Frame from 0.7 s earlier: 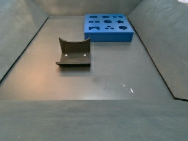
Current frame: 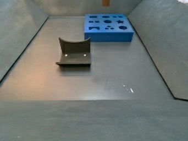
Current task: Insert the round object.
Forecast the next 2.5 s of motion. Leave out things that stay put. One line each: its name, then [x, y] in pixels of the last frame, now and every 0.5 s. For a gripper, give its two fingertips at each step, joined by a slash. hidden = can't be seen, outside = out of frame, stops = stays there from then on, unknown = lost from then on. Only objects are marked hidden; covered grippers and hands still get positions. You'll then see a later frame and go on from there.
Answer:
brown cylindrical peg: [106, 2] [109, 7] [108, 12] [107, 15] [106, 17] [107, 19]
robot gripper: outside outside [104, 11]/[113, 10] [102, 15]/[112, 15] [102, 18]/[111, 17] [102, 19]/[111, 19]

